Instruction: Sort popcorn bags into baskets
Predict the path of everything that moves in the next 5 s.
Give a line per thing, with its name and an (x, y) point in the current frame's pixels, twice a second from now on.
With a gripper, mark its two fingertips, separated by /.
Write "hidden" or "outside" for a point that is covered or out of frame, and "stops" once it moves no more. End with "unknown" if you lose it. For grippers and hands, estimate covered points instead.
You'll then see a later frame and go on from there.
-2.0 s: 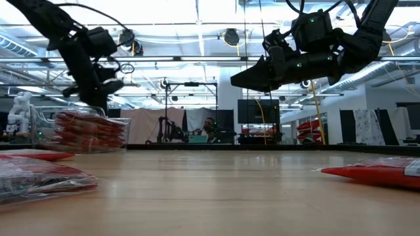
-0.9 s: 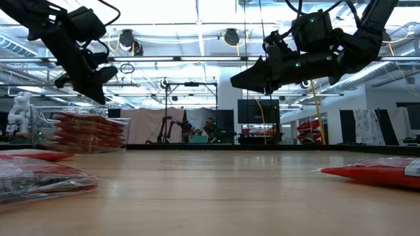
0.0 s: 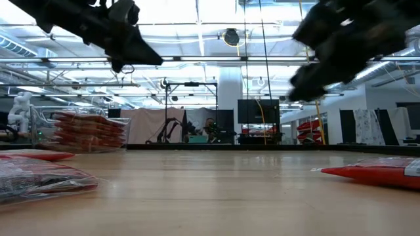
red popcorn bag: (397, 172) (387, 171) (361, 167) (336, 163) (331, 162) (326, 162) (310, 152) (290, 139) (270, 126) (259, 103) (249, 80)
robot's left gripper: (162, 63)/(163, 62) (185, 66)/(186, 65) (188, 61)/(189, 59) (186, 63)/(187, 62) (186, 61)/(187, 60) (187, 61)/(187, 60) (206, 55)/(207, 54) (249, 88)/(254, 86) (260, 113)/(270, 128) (264, 97)/(265, 98) (244, 64)/(245, 64)
robot's right gripper: (297, 88)/(285, 98) outside (342, 158)/(329, 158) (324, 120)/(312, 122) outside/(378, 144) (403, 179)/(369, 162) (348, 150)/(348, 150) (307, 109)/(307, 109) (286, 100)/(286, 100) (274, 76)/(274, 76) (280, 63)/(280, 64)

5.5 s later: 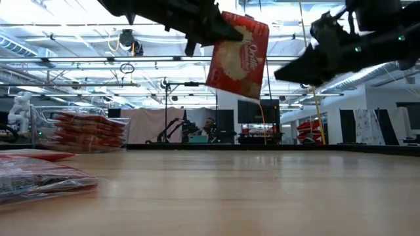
red popcorn bag: (238, 56) (243, 46) (243, 42) (249, 58) (243, 43) (234, 34) (226, 33) (191, 40) (147, 59) (113, 72) (91, 84)
robot's left gripper: (239, 39)/(240, 38) (243, 29)/(243, 28) (244, 25)/(245, 23) (217, 51)/(223, 42) (214, 49)/(218, 40) (221, 40)/(224, 30) (219, 37)/(220, 36) (184, 41)/(184, 40) (139, 52)/(139, 52) (109, 69)/(110, 68) (82, 75)/(83, 75)
robot's right gripper: (275, 75)/(277, 79) (265, 46)/(262, 57) (258, 45)/(258, 46) (258, 51)/(258, 51) (258, 36)/(258, 36) (246, 31)/(246, 31) (246, 31)/(246, 33) (242, 55)/(243, 61) (244, 69)/(243, 73) (245, 70)/(243, 74) (247, 74)/(244, 78)

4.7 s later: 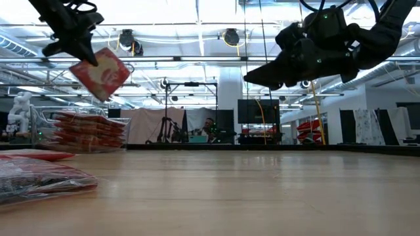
red popcorn bag: (100, 74) (85, 90) (83, 100) (83, 113) (83, 116) (84, 116) (85, 115) stops
robot's left gripper: (96, 66)/(97, 66) (82, 80)/(83, 80) (79, 91)/(80, 91) (70, 94)/(77, 94) (72, 94)/(79, 94) (78, 93)/(85, 95) (94, 110)/(94, 110) (101, 117)/(102, 117) (108, 99)/(109, 99) (129, 80)/(129, 80) (144, 64)/(144, 63)
robot's right gripper: (246, 75)/(244, 79) (247, 74)/(244, 77) (249, 79)/(246, 83) (249, 80)/(246, 83) (249, 79)/(246, 83) (249, 80)/(246, 83) (250, 78)/(246, 82) (249, 76)/(246, 80) (249, 76)/(246, 80) (249, 65)/(246, 72) (233, 44)/(228, 55)

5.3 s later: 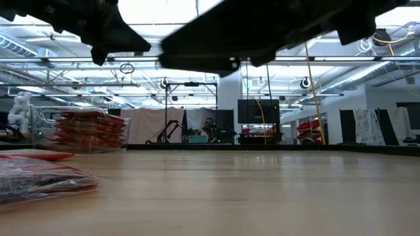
red popcorn bag: (23, 180) (23, 180) (23, 179) (31, 172) (49, 134) (73, 124) (98, 115) (119, 103) (133, 73) (159, 50) (170, 49)
robot's left gripper: (151, 48)/(151, 48) (154, 45)/(155, 44) (159, 49)/(160, 47) (146, 44)/(146, 43) (90, 16)/(87, 13) (84, 67)/(56, 67) (103, 92)/(95, 103) (125, 105)/(125, 105) (135, 65)/(136, 64) (164, 40)/(164, 37) (177, 37)/(177, 36)
robot's right gripper: (169, 48)/(167, 61) (59, 72)/(77, 86) (25, 179)/(58, 161) (78, 180)/(79, 178) (107, 108)/(107, 108) (125, 93)/(125, 93) (128, 79)/(128, 79) (146, 67)/(146, 68) (196, 56)/(197, 61) (205, 57)/(206, 65) (204, 38)/(204, 48)

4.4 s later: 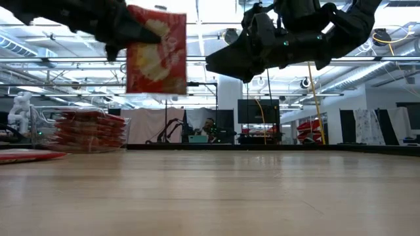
red popcorn bag: (157, 50) (168, 49) (176, 47) (179, 48) (180, 53) (183, 53) (182, 51) (150, 58) (118, 65) (106, 79) (92, 92)
robot's left gripper: (159, 42)/(159, 42) (175, 33)/(175, 33) (181, 31)/(181, 30) (182, 34)/(182, 31) (172, 58)/(174, 49) (173, 56)/(174, 52) (172, 50)/(173, 48) (140, 47)/(140, 46) (109, 58)/(109, 57) (103, 74)/(104, 73) (85, 86)/(86, 85)
robot's right gripper: (206, 60)/(207, 68) (204, 37)/(204, 47) (198, 48)/(198, 57) (184, 46)/(184, 48) (189, 56)/(189, 56) (189, 51)/(189, 52) (194, 51)/(194, 53) (207, 73)/(207, 74) (212, 83)/(212, 83) (220, 89)/(220, 89) (224, 96)/(223, 96)

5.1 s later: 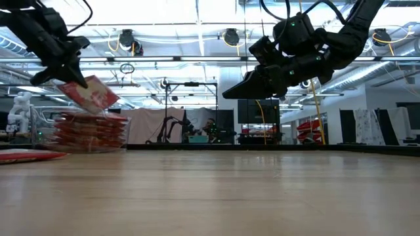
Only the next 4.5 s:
red popcorn bag: (89, 94) (84, 99) (82, 105) (83, 108) stops
robot's left gripper: (85, 88)/(86, 87) (75, 99)/(78, 97) (73, 100)/(77, 98) (71, 101)/(79, 97) (82, 84)/(89, 81) (93, 73)/(98, 69) (124, 69)/(126, 68) (133, 104)/(134, 104) (140, 119)/(141, 119) (126, 121)/(127, 121)
robot's right gripper: (224, 96)/(223, 96) (224, 95)/(223, 95) (224, 95)/(223, 95) (224, 95)/(223, 95) (195, 77)/(196, 78) (139, 71)/(139, 71) (135, 100)/(135, 100) (150, 110)/(150, 110) (190, 110)/(190, 110) (187, 108)/(187, 108)

